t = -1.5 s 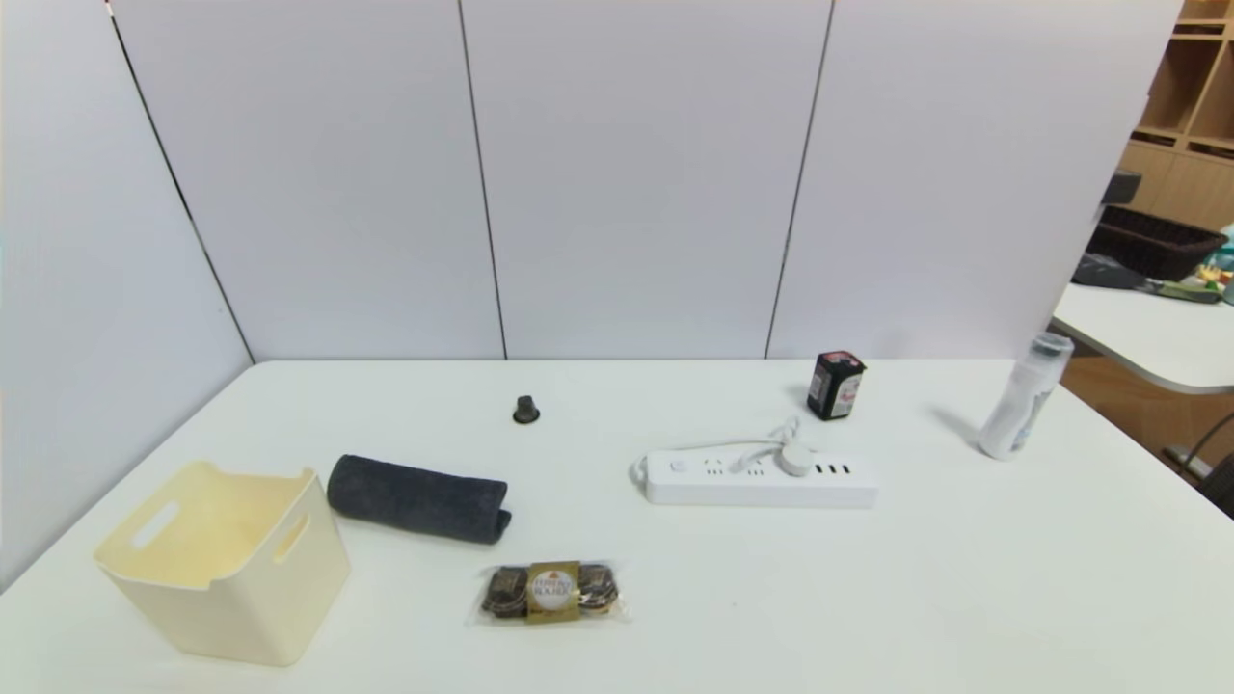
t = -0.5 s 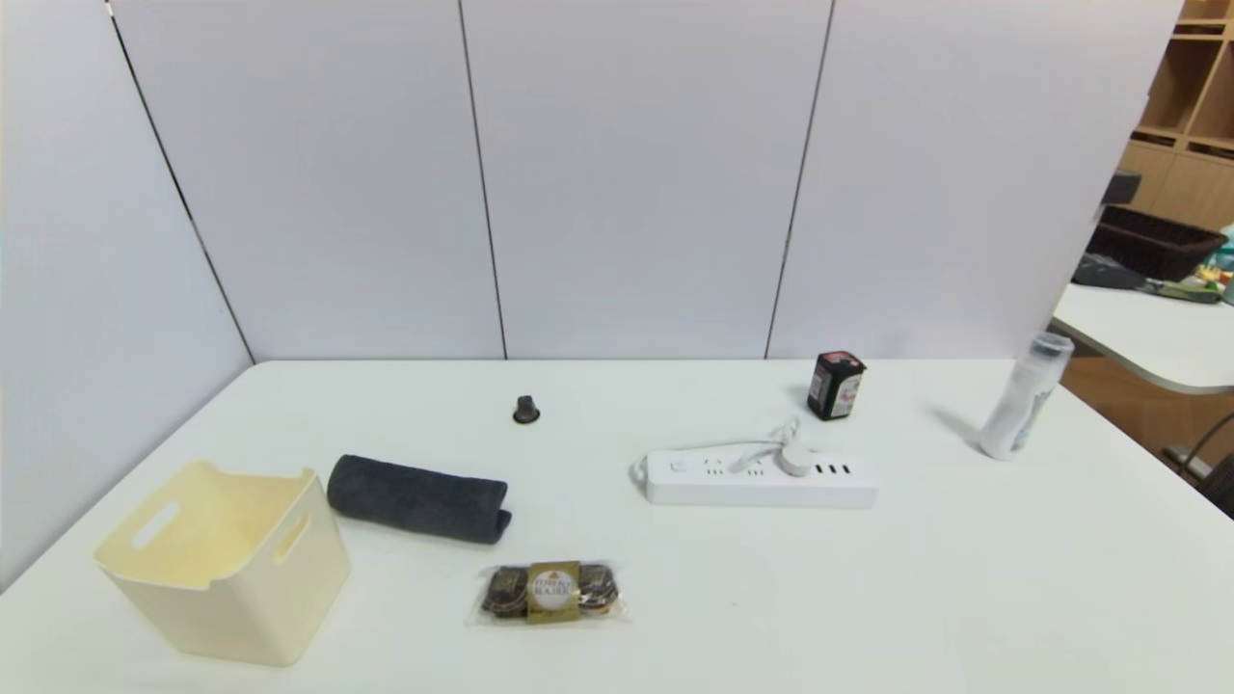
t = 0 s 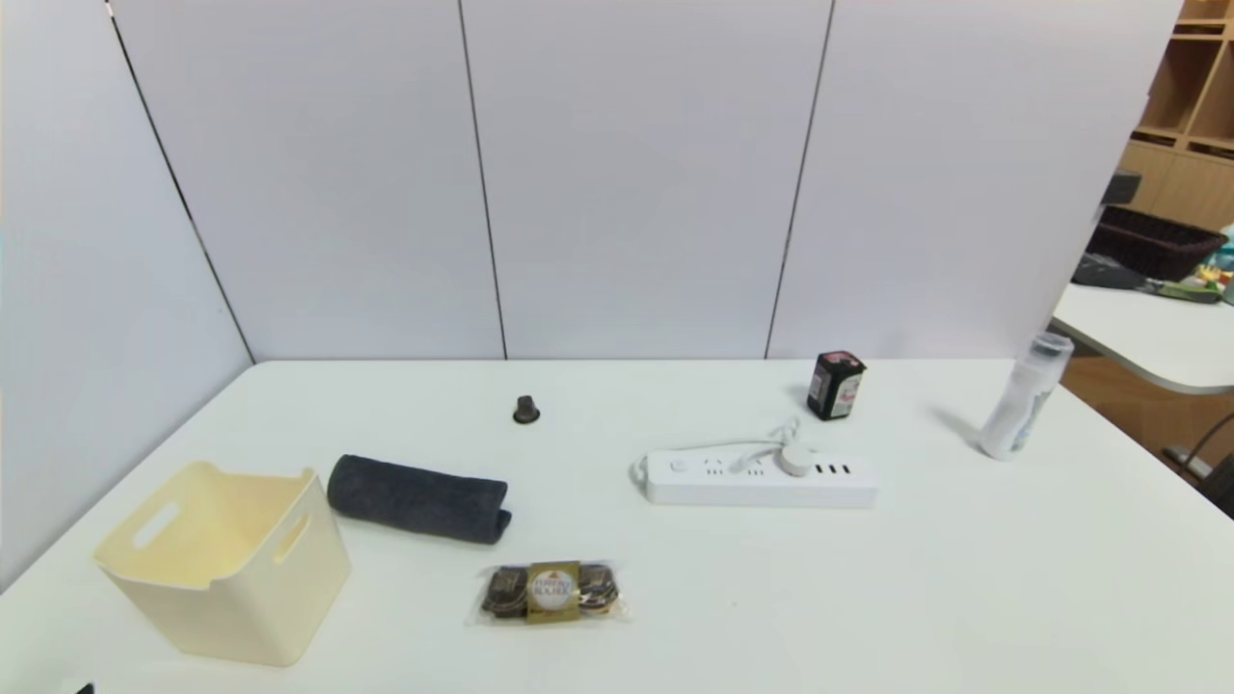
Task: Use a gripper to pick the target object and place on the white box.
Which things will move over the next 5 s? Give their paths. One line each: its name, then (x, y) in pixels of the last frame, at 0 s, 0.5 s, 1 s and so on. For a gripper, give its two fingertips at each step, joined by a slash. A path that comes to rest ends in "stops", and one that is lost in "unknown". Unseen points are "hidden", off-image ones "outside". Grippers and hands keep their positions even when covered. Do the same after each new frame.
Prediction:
robot's left gripper: outside (156, 436)/(242, 560) (449, 385)/(488, 494) (592, 386)/(621, 479) (668, 397)/(696, 482) (733, 400)/(762, 482) (757, 416)/(786, 494) (758, 418)/(794, 488) (749, 423)/(786, 490) (743, 436)/(779, 502) (743, 438)/(778, 505)

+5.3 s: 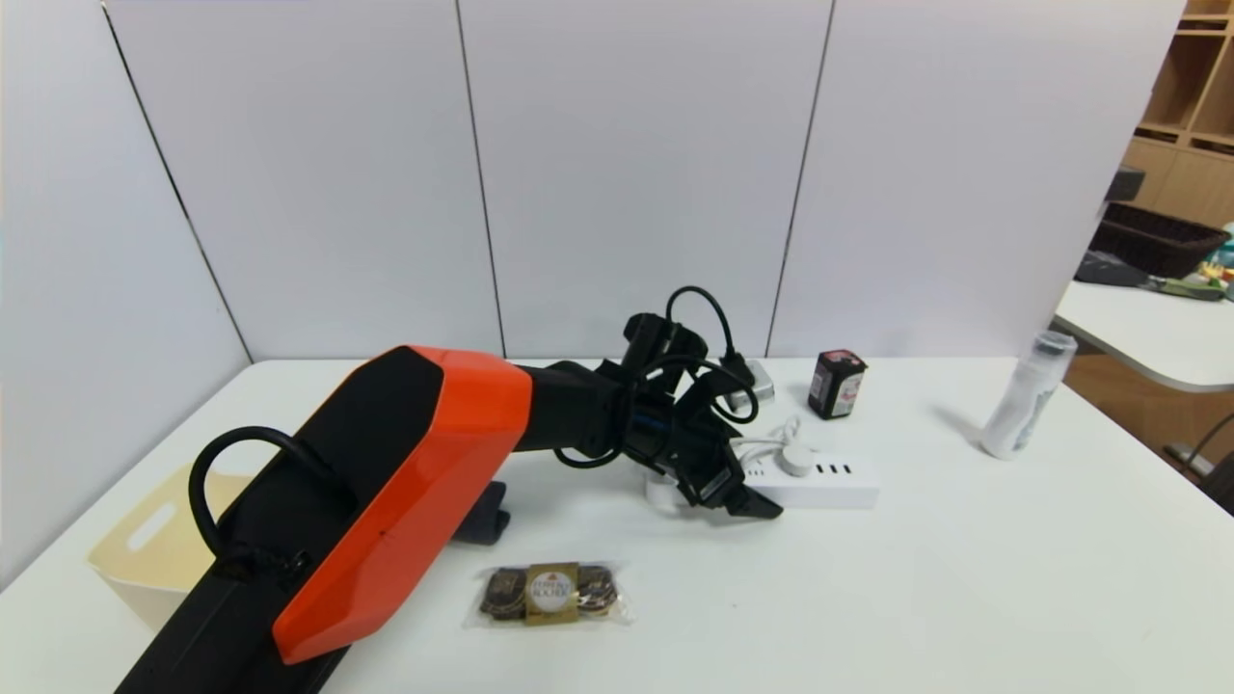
white power strip: (756, 474) (756, 471) (754, 464) (752, 457) (732, 425) (686, 379) (573, 323) (410, 304) (296, 314) (289, 327) (276, 348)
robot's left gripper: (743, 438)/(778, 505) (746, 443)/(774, 495) (753, 449)/(770, 482) (755, 437)/(772, 470) (749, 415)/(767, 448) (690, 357)/(709, 389) (584, 292)/(604, 325) (426, 270)/(450, 304) (305, 271)/(338, 308) (298, 292)/(337, 321) (263, 310)/(310, 332)

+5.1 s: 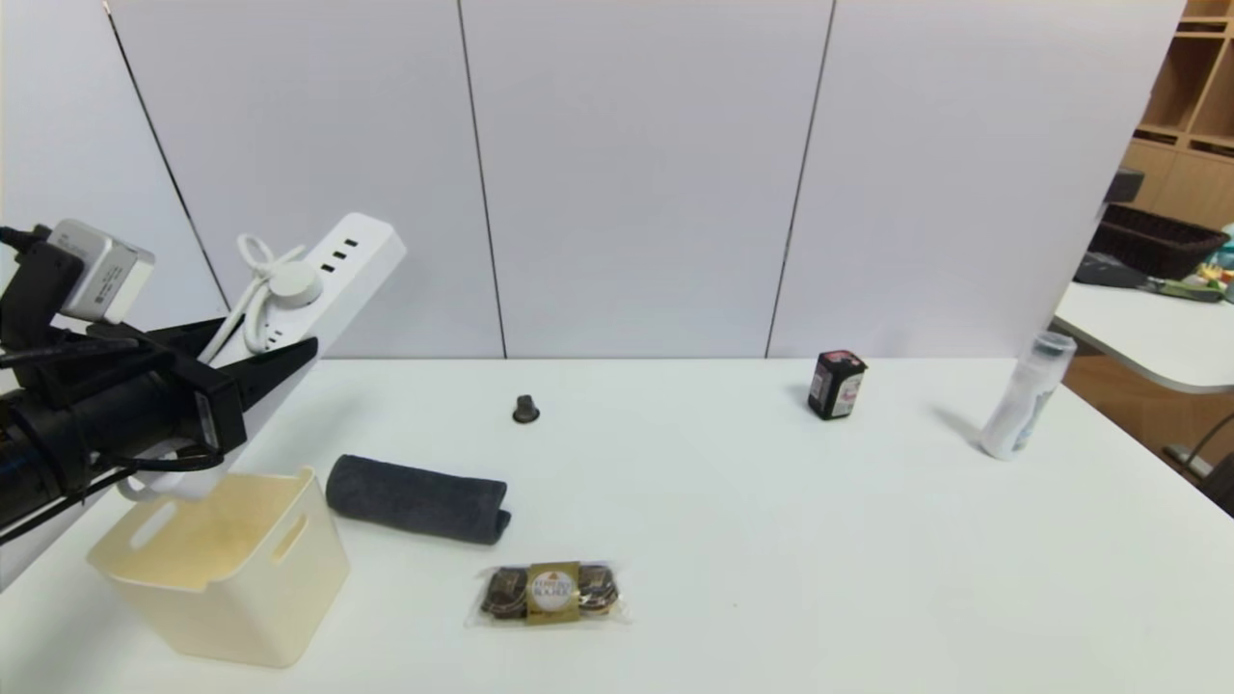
white power strip: (272, 355) (270, 382) (268, 395) (273, 393) (274, 395) (267, 379) (249, 352) (206, 366) (164, 379) (119, 402) (84, 437)
robot's left gripper: (256, 319)/(305, 341) (254, 352)/(303, 371) (254, 364)/(304, 381) (260, 364)/(309, 380) (260, 367)/(309, 382) (251, 357)/(302, 372) (240, 300)/(293, 317) (213, 254)/(266, 279) (155, 317)/(204, 347) (72, 365)/(124, 398) (29, 412)/(78, 449)

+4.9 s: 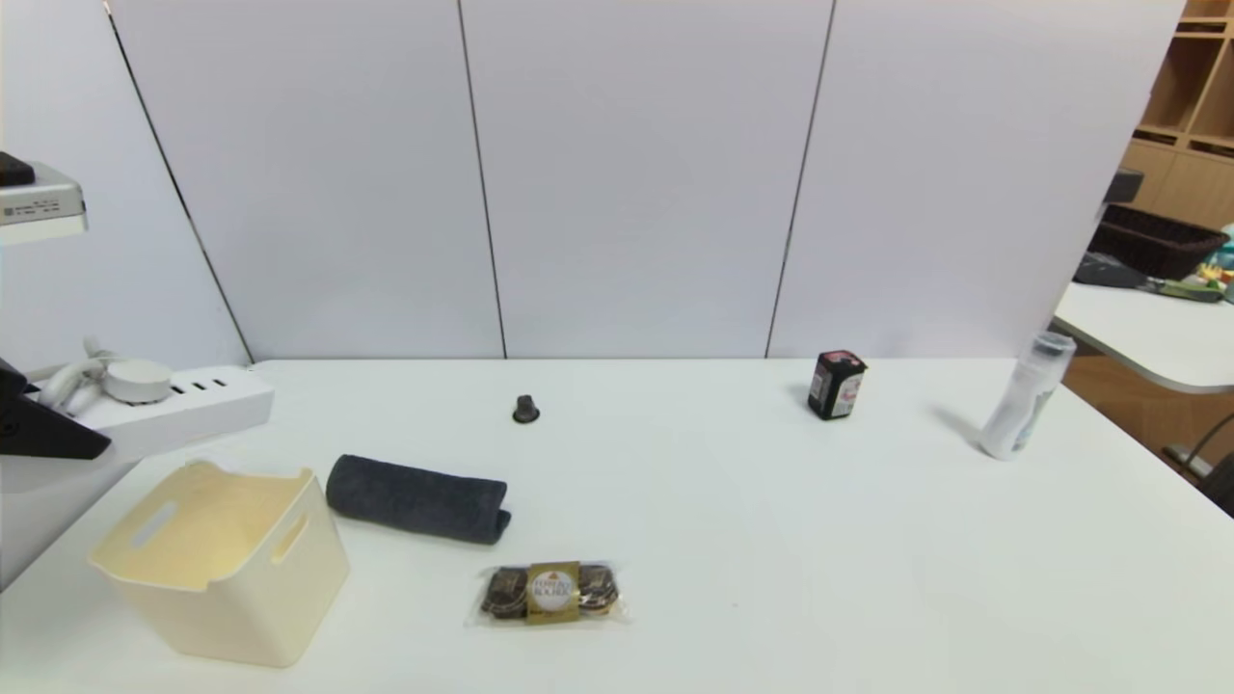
white power strip: (85, 428) (82, 463) (80, 498) (78, 530) (98, 534) (118, 538) stops
robot's left gripper: (35, 399)/(86, 435) (11, 451)/(56, 491) (26, 478)/(69, 519) (37, 499)/(76, 541) (84, 502)/(121, 542) (117, 502)/(151, 540) (122, 504)/(154, 543) (113, 495)/(164, 557) (110, 485)/(170, 557) (106, 465)/(172, 543) (120, 448)/(186, 527)

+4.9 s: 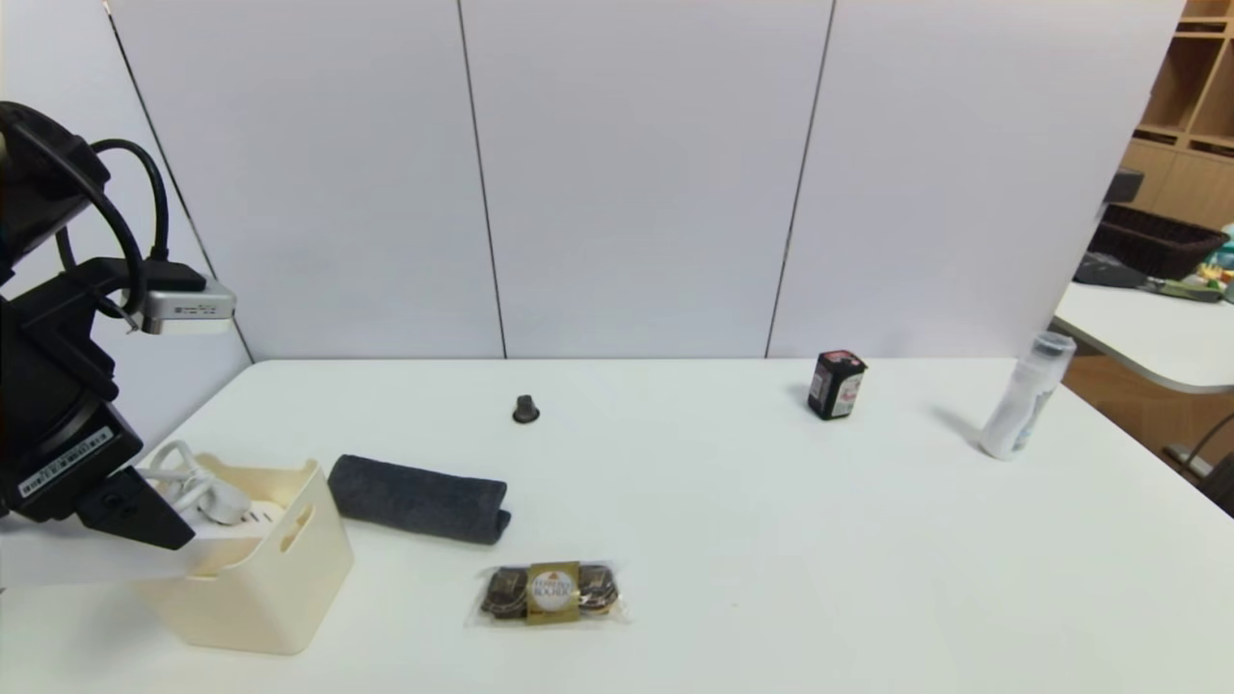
cream plastic box: (233, 553) (231, 562) (228, 570) stops
robot's left gripper: (114, 452)/(180, 531) (146, 437)/(208, 518) (206, 424)/(262, 504) (205, 379)/(266, 456) (116, 254)/(220, 326) outside/(49, 228) outside outside outside outside outside/(17, 654)

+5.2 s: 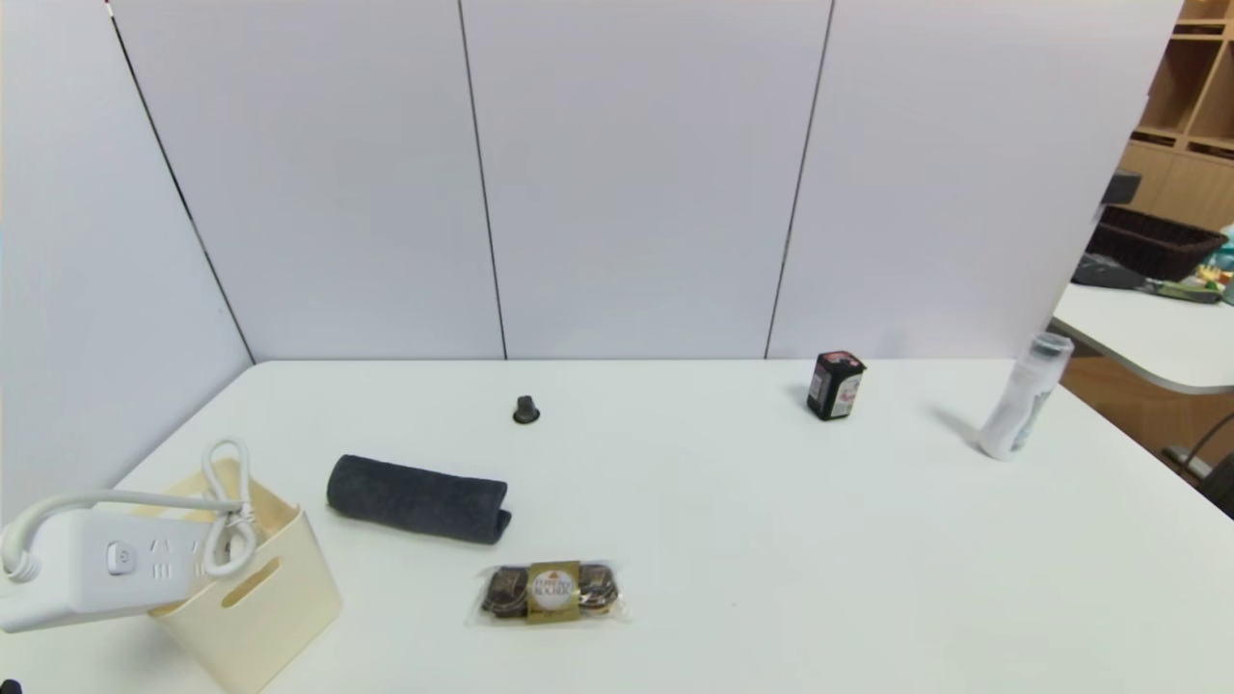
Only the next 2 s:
robot's left gripper: outside/(26, 670) outside outside outside outside

